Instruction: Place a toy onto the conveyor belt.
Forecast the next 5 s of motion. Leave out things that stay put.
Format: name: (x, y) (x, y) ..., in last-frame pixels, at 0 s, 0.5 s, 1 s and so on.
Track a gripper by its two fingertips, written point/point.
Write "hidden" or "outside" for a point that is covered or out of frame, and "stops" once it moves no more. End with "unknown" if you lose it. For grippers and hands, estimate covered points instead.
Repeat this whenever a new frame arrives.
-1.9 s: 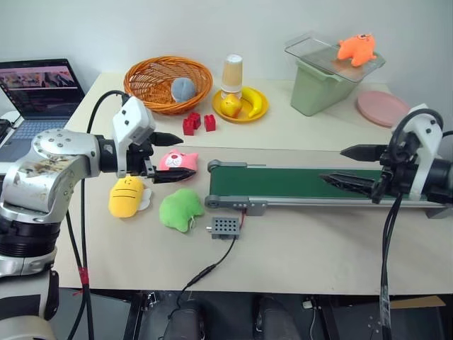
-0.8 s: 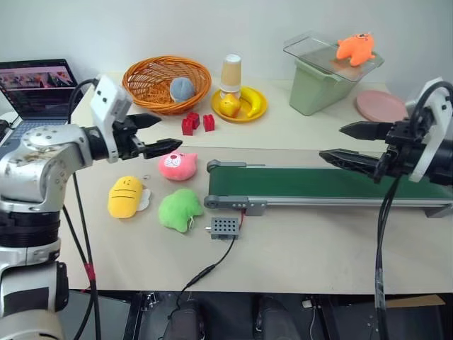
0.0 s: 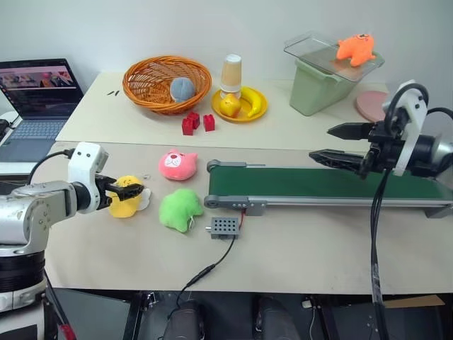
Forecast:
yellow bee plush toy: (127, 196) (123, 198) (120, 167) (184, 129) (207, 146) (230, 163) (258, 173) (299, 175) (346, 177) (390, 179) (430, 181)
left gripper: (119, 181)/(144, 187) (125, 191)/(132, 195) (120, 160)/(127, 165) (182, 117)/(190, 130) (208, 133)/(212, 149) (233, 149)/(234, 167) (250, 142)/(252, 168) (209, 98)/(223, 122) (171, 158)/(178, 185) (173, 175)/(180, 200) (186, 178)/(194, 202)
right gripper: (327, 132)/(309, 154) (331, 128)/(311, 152) (338, 127)/(317, 149) (342, 130)/(319, 153) (339, 135)/(317, 161) (337, 140)/(315, 168) (337, 140)/(316, 170) (336, 138)/(315, 168) (328, 140)/(311, 169) (327, 140)/(309, 168) (333, 137)/(313, 166)

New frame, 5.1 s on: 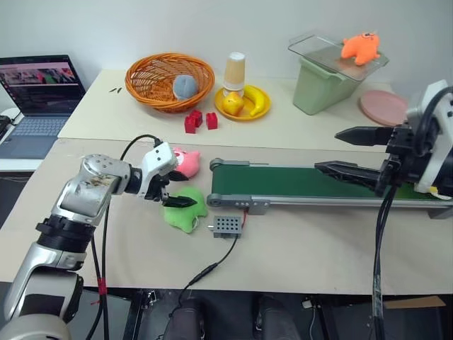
green plush toy: (184, 208) (180, 208) (181, 207) (183, 207) (183, 207) (181, 206) (171, 194) (222, 135) (265, 112) (271, 121) (270, 116)
left gripper: (189, 178)/(197, 203) (188, 191)/(190, 199) (184, 180)/(192, 194) (181, 166)/(194, 188) (193, 185)/(205, 206) (190, 190)/(196, 198) (179, 178)/(185, 185) (228, 113)/(234, 120) (270, 89)/(275, 93) (270, 101)/(274, 104) (265, 97)/(270, 99)
right gripper: (335, 136)/(314, 166) (339, 133)/(318, 162) (339, 134)/(318, 163) (338, 136)/(317, 164) (338, 135)/(316, 163) (342, 133)/(319, 161) (341, 135)/(319, 162) (329, 139)/(309, 166) (299, 144)/(279, 169) (299, 133)/(275, 152) (294, 127)/(268, 142)

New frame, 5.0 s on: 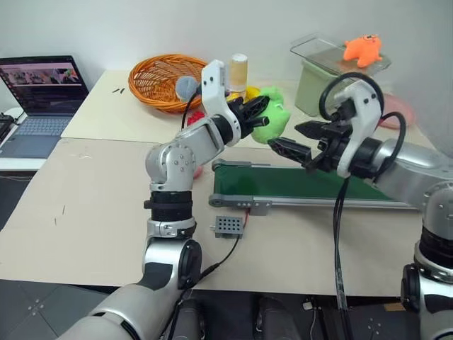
green plush toy: (270, 116) (274, 118) (278, 119) (280, 121) (275, 132) (269, 146) (261, 161) (279, 166) (298, 171) (318, 176) (372, 179)
left gripper: (265, 97)/(270, 99) (269, 100)/(274, 102) (273, 100)/(278, 103) (277, 100)/(282, 101) (256, 115)/(262, 119) (228, 138)/(235, 146) (207, 152)/(214, 164) (206, 147)/(213, 160) (205, 142)/(212, 156) (205, 140)/(211, 154) (193, 130)/(202, 143)
right gripper: (294, 127)/(268, 142) (290, 127)/(263, 140) (288, 129)/(264, 138) (289, 130)/(273, 135) (285, 137)/(274, 142) (280, 146)/(277, 152) (273, 158)/(276, 165) (277, 159)/(281, 176) (282, 160)/(287, 188) (290, 161)/(293, 198) (285, 119)/(273, 163)

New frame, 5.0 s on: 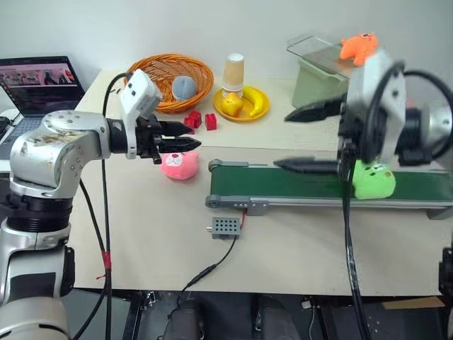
green plush toy: (372, 179) (413, 181) (447, 186) hidden hidden hidden hidden hidden hidden hidden hidden
pink plush toy: (178, 164) (178, 164) (183, 164) (186, 165) (189, 167) (187, 164) (188, 165) (190, 158) (204, 138) (244, 162) (260, 174)
left gripper: (193, 130)/(202, 143) (157, 138)/(170, 147) (166, 146)/(178, 154) (175, 155)/(185, 160) (183, 164)/(193, 168) (179, 157)/(199, 167) (181, 160)/(200, 171) (187, 156)/(193, 161) (198, 131)/(206, 140) (232, 146)/(243, 164) (237, 151)/(248, 173)
right gripper: (285, 119)/(273, 163) (288, 121)/(270, 142) (299, 127)/(281, 150) (311, 120)/(290, 144) (321, 115)/(297, 140) (319, 117)/(295, 141) (321, 115)/(296, 140) (321, 117)/(297, 141) (320, 127)/(297, 152) (321, 129)/(298, 154) (327, 128)/(303, 154)

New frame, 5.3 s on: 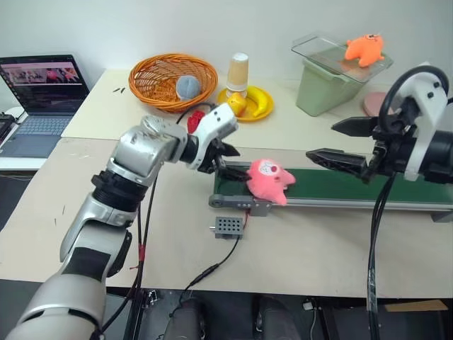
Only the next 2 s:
pink plush toy: (269, 181) (313, 182) (358, 185) (400, 188) hidden
left gripper: (240, 154)/(251, 178) (222, 105)/(240, 126) (197, 115)/(216, 136) (187, 125)/(209, 147) (185, 126)/(209, 147)
right gripper: (331, 127)/(306, 154) (336, 136)/(313, 163) (345, 136)/(322, 159) (350, 142)/(325, 160) (350, 150)/(326, 168)

